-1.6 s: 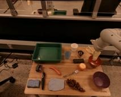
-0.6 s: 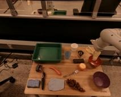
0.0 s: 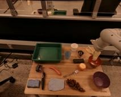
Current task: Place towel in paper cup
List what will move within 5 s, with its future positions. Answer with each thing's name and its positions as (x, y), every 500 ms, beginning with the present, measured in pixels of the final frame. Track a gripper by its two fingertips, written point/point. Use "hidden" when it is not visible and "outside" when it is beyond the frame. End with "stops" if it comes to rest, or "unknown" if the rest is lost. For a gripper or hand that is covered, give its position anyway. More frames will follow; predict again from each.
robot's right gripper: (93, 58)/(90, 42) (93, 58)/(90, 42) (90, 59)/(87, 43) (86, 65)/(81, 48) (84, 74)/(76, 56) (79, 78)/(70, 60) (77, 79)/(68, 61) (76, 81)/(66, 63) (68, 90)/(56, 72) (61, 93)/(48, 77) (60, 94)/(48, 79)

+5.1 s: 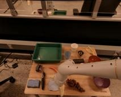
robot's right gripper: (60, 94)/(48, 79) (60, 95)/(48, 79) (59, 94)/(47, 79) (60, 94)/(48, 80) (60, 95)/(49, 80) (60, 94)/(49, 80) (60, 94)/(50, 80) (60, 95)/(50, 80) (61, 95)/(50, 80) (60, 95)/(50, 80) (58, 92)/(51, 84)

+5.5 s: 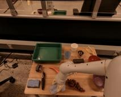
grey-blue towel: (57, 87) (58, 88) (58, 87) (57, 83) (56, 76) (57, 68) (60, 65) (61, 65) (64, 60) (67, 56) (70, 52)
robot's right gripper: (58, 92)/(52, 83) (56, 89)/(54, 86) (55, 88)/(55, 87) (54, 85)/(53, 84) (53, 78)/(52, 77) (54, 67)/(53, 67) (59, 65)/(58, 64) (59, 65)/(58, 64) (62, 60)/(61, 60) (65, 55)/(65, 54) (67, 51)/(67, 50)

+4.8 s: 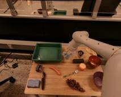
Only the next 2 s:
grey-blue towel: (69, 53) (72, 50) (72, 49) (72, 48) (72, 46)
robot's right gripper: (67, 52)/(66, 52) (69, 48)/(68, 48) (69, 48)/(68, 48) (69, 47)/(68, 46) (70, 45)/(69, 44)

